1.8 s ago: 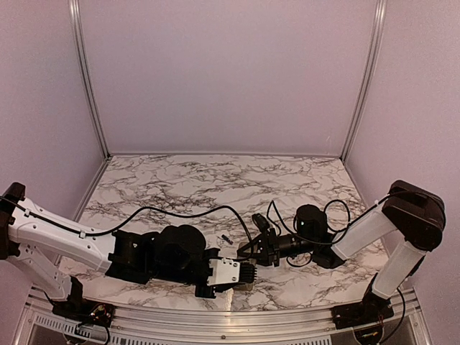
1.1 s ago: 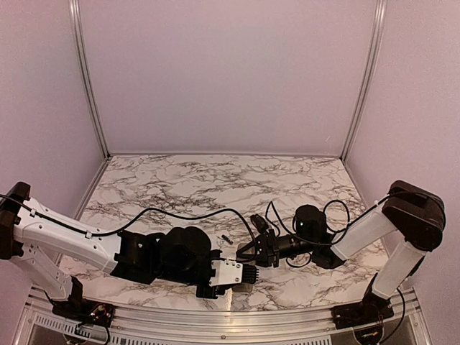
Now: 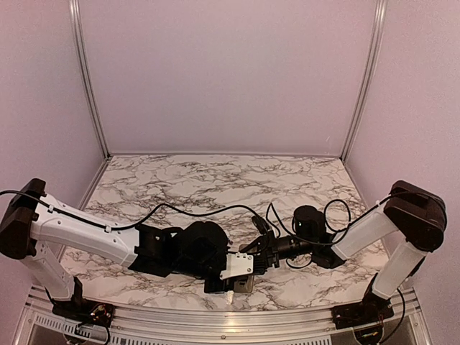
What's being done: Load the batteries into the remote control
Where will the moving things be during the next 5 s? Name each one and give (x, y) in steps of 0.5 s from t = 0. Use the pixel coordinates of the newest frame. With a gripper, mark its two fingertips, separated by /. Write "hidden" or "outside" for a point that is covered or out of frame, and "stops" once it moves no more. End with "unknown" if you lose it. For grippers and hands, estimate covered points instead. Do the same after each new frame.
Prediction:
grey remote control: (245, 268) (246, 267) (245, 265) (248, 249) (249, 244) (249, 244) (265, 232) (278, 225) (282, 225) stops
small dark battery: hidden (245, 272) (244, 270) (247, 255) (247, 250) (247, 250) (263, 237) (275, 230) (279, 230) stops
robot's left gripper: (245, 276)/(245, 277) (243, 268)/(244, 274) (222, 222)/(238, 257) (227, 237)/(245, 253) (235, 240)/(248, 247) (239, 243)/(247, 247) (214, 219)/(236, 233) (211, 223)/(232, 225) (215, 227)/(230, 226) (215, 234)/(228, 233) (218, 234)/(229, 234)
robot's right gripper: (237, 255)/(239, 258) (239, 253)/(240, 256) (237, 252)/(239, 254) (240, 235)/(242, 235) (242, 231)/(244, 232) (243, 231)/(244, 231) (262, 215)/(264, 215) (275, 212)/(277, 212) (278, 211)/(280, 212) stops

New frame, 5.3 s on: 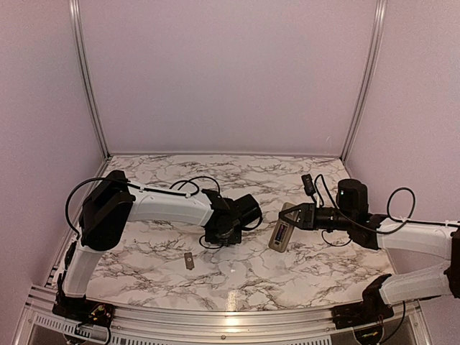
grey remote control: (284, 227) (283, 228) (278, 231) (267, 233) (265, 228) (265, 226) (265, 224) (264, 227) (264, 231) (257, 239) (250, 246)
small dark battery: (281, 232) (280, 234) (275, 236) (264, 238) (262, 236) hidden hidden hidden (261, 235) hidden hidden
robot's left gripper: (220, 237)/(228, 237) (225, 240)/(227, 240) (223, 219)/(225, 220) (262, 213)/(264, 215) (269, 223)/(271, 224) (269, 215)/(270, 217) (268, 217)/(269, 219) (263, 216)/(271, 223) (249, 200)/(268, 220) (243, 232)/(247, 252) (245, 247)/(246, 257)
robot's right gripper: (280, 214)/(282, 215) (279, 215)/(281, 216) (274, 218)/(276, 219) (262, 220)/(262, 222) (260, 213)/(260, 215) (261, 210)/(261, 212) (261, 207)/(261, 210) (261, 208)/(261, 210) (260, 213)/(260, 215) (250, 226)/(250, 228) (242, 232)/(242, 233)

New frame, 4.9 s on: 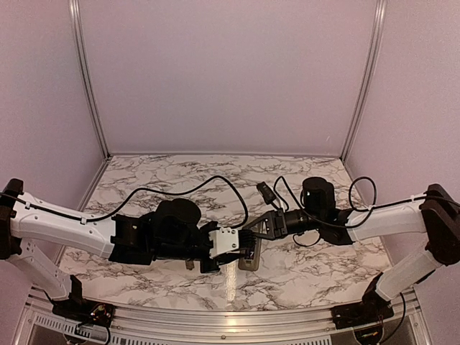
grey remote control: (251, 245) (249, 248) (248, 249) (248, 249) (250, 250) (250, 249) (250, 246) (250, 238) (250, 229) (249, 220) (248, 222)
small dark battery: hidden (249, 257) (249, 256) (249, 256) (251, 258) hidden hidden (250, 244) (250, 235) (248, 225) (247, 226)
small dark battery: hidden (247, 257) (246, 256) (246, 256) (247, 258) hidden hidden (247, 243) (247, 234) (245, 224) (244, 224)
robot's left gripper: (246, 245)/(247, 255) (245, 244)/(246, 253) (248, 244)/(249, 252) (250, 246)/(251, 252) (252, 250)/(252, 253) (253, 253)/(254, 256) (249, 252)/(249, 255) (214, 217)/(226, 239) (220, 219)/(245, 238) (233, 219)/(261, 233) (238, 223)/(254, 232)
robot's right gripper: (243, 231)/(243, 232) (240, 236)/(241, 236) (240, 238)/(240, 238) (239, 237)/(240, 238) (240, 239)/(241, 240) (241, 237)/(243, 238) (241, 232)/(242, 233) (243, 224)/(244, 224) (244, 212)/(246, 213) (244, 208)/(246, 209) (244, 207)/(246, 208)

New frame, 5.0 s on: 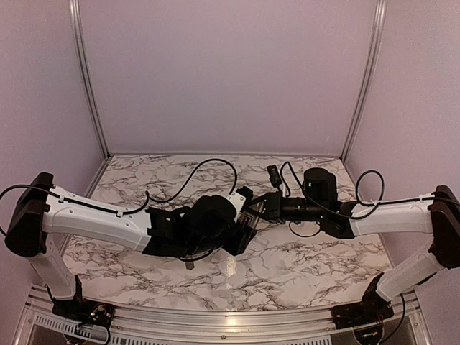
grey remote control: (248, 221) (246, 232) (243, 242) (240, 241) (240, 241) (239, 239) (237, 249) (237, 256) (239, 257) stops
small dark battery: (247, 226) hidden hidden hidden hidden (234, 244) (231, 253) (231, 260) (233, 260) (237, 257) (237, 257)
small dark battery: (244, 224) hidden hidden hidden hidden (232, 241) (230, 251) (229, 258) (232, 258) (235, 255) (236, 254)
robot's left gripper: (239, 223)/(254, 232) (234, 231)/(244, 247) (232, 236)/(239, 253) (229, 234)/(236, 251) (225, 231)/(236, 254) (209, 228)/(225, 252) (213, 230)/(229, 253) (205, 228)/(223, 249) (192, 222)/(214, 240) (181, 222)/(204, 238) (181, 238)/(198, 252)
robot's right gripper: (244, 207)/(246, 208) (244, 212)/(246, 215) (245, 223)/(247, 226) (243, 234)/(246, 235) (244, 235)/(246, 235) (247, 234)/(249, 235) (241, 247)/(243, 248) (240, 252)/(243, 254) (247, 256)/(253, 258) (250, 251)/(262, 250) (258, 239)/(272, 237)

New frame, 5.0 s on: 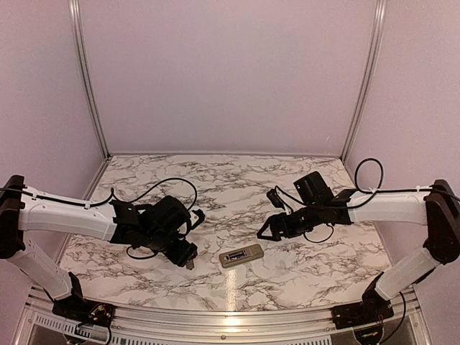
grey battery cover: (189, 261) (189, 261) (189, 261) hidden hidden hidden (211, 251) (211, 257) (209, 265) (211, 269) (209, 270)
robot's left gripper: (181, 242)/(196, 255) (173, 239)/(187, 247) (173, 248)/(181, 252) (191, 264)/(195, 270) (189, 265)/(192, 270) (193, 268)/(193, 269) (211, 253)/(211, 253) (200, 262)/(199, 262) (197, 270)/(195, 271) (198, 272)/(196, 273) (211, 265)/(185, 279)
robot's right gripper: (258, 235)/(273, 233) (256, 220)/(265, 211) (236, 231)/(242, 220) (236, 231)/(242, 221) (236, 231)/(241, 221) (236, 231)/(241, 221) (241, 220)/(243, 205) (230, 258)/(220, 235) (218, 278)/(211, 261) (212, 278)/(209, 271) (211, 277)/(211, 277)

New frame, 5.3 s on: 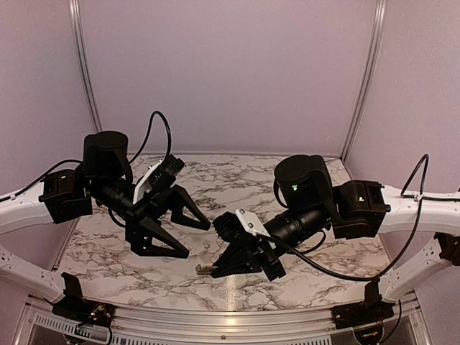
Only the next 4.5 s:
grey battery cover: (208, 270) (221, 257) (226, 258) (228, 257) (228, 257) hidden hidden (236, 255) stops
robot's left gripper: (209, 227)/(187, 256) (192, 206)/(194, 240) (207, 254)/(202, 277) (214, 259)/(209, 278) (218, 262)/(215, 275) (219, 261)/(217, 271) (220, 253)/(223, 261) (225, 256)/(228, 263) stops
robot's right gripper: (212, 273)/(212, 273) (225, 256)/(225, 256) (225, 269)/(225, 269) (224, 271)/(224, 271) (224, 272)/(224, 272) (227, 266)/(225, 264) (261, 227)/(265, 227) (260, 232)/(263, 233) (259, 236)/(260, 236) (259, 236)/(259, 236)

